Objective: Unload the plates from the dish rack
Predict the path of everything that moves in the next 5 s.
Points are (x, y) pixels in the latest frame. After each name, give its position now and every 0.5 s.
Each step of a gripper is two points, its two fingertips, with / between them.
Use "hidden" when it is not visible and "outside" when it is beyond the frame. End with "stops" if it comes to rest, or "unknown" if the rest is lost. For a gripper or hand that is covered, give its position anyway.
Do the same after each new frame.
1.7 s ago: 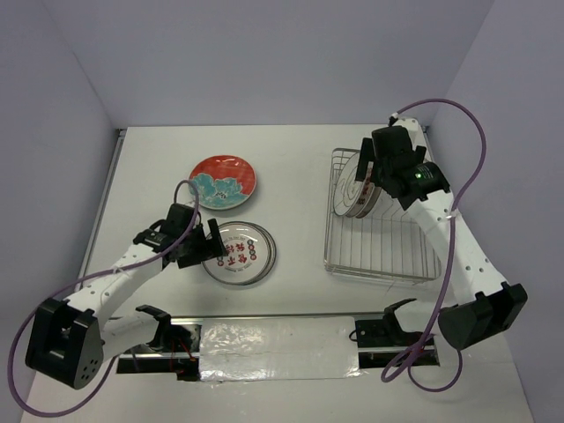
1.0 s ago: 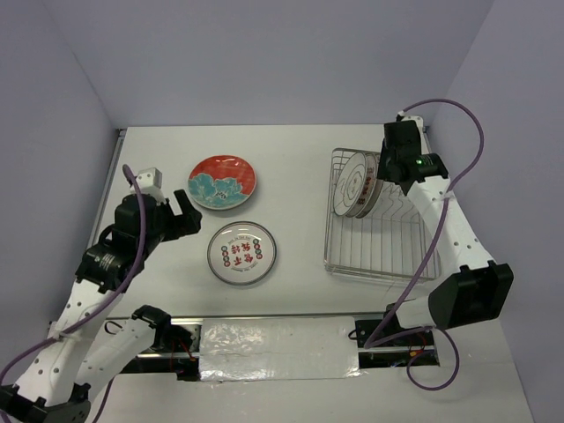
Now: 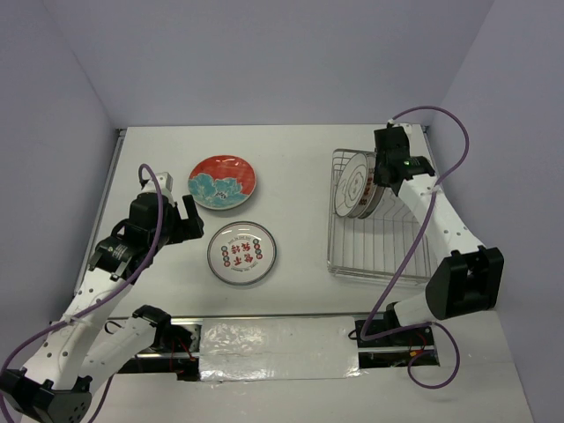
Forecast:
plate with green lettered rim: (370, 187) (393, 157) (342, 173) (279, 211) (247, 220) (238, 239) (234, 251) (239, 252) stops
robot's left gripper: (170, 227)/(202, 221) (169, 226)/(201, 221) (191, 219)/(219, 221) (218, 215)/(237, 222) (225, 222)/(226, 222) (213, 251)/(213, 251) (200, 256)/(226, 247) (199, 247)/(227, 241) (176, 226)/(206, 222) stops
robot's right gripper: (388, 179)/(390, 179) (413, 152)/(415, 153) (384, 140)/(387, 140) (303, 200)/(304, 199) (287, 209)/(305, 200) (323, 205)/(348, 202) (326, 207)/(357, 210) (349, 191)/(384, 198) (384, 177)/(399, 181) (376, 174)/(387, 176) (380, 175)/(382, 175)

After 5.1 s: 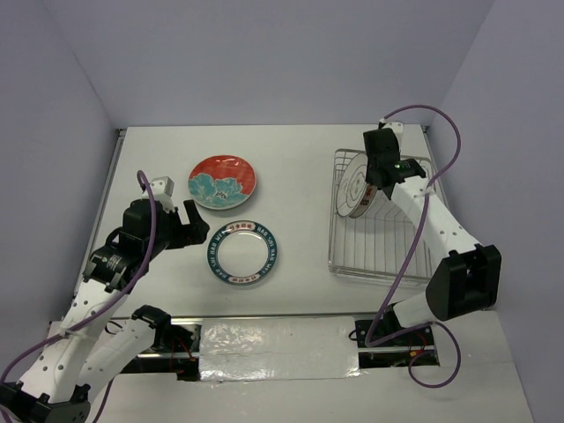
white plate with red characters: (362, 186) (383, 158) (370, 154) (308, 204) (263, 237) (243, 245) (236, 251) (241, 251) stops
white plate with clover outline: (353, 184) (353, 184) (353, 184) (353, 184) (353, 184) (353, 184) (353, 184) (353, 184) (352, 182) (355, 170) (345, 167)
robot's left gripper: (177, 229)/(208, 225) (177, 229)/(208, 225) (196, 225)/(223, 227) (222, 219)/(238, 226) (230, 227)/(232, 227) (209, 241)/(212, 240) (195, 249)/(222, 240) (186, 228)/(216, 224) (185, 231)/(215, 229) (186, 231)/(215, 230) (190, 229)/(218, 230)
robot's right gripper: (382, 176)/(384, 176) (403, 144)/(406, 144) (396, 126)/(398, 126) (303, 209)/(304, 208) (284, 212)/(302, 200) (321, 207)/(348, 202) (330, 210)/(361, 209) (352, 181)/(385, 186) (363, 175)/(369, 175) (367, 172)/(368, 172) (368, 143)/(370, 143)

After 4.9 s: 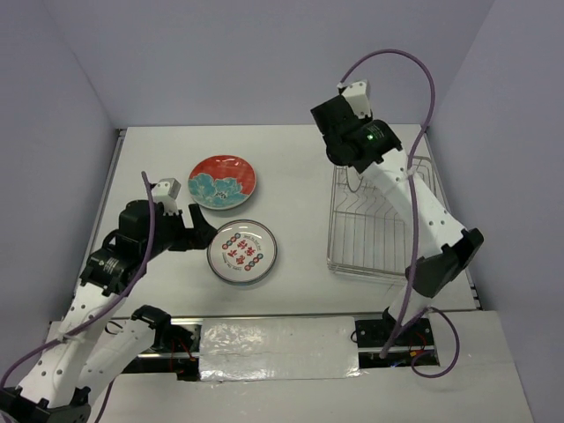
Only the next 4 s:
white plate with clover outline: (353, 158) (286, 226) (253, 234) (235, 239) (233, 247) (238, 249) stops
robot's left gripper: (188, 230)/(216, 230) (214, 228)/(233, 232) (227, 238)/(229, 238) (214, 248)/(216, 248) (198, 253)/(225, 245) (198, 251)/(226, 245) (143, 213)/(177, 201) (116, 229)/(150, 214) (118, 228)/(152, 213)
robot's right gripper: (371, 143)/(373, 142) (303, 216)/(304, 215) (266, 217)/(284, 205) (315, 215)/(340, 210) (326, 232)/(354, 227) (345, 232)/(376, 227) (388, 222)/(422, 223) (406, 226)/(441, 227) (400, 229)/(435, 230)

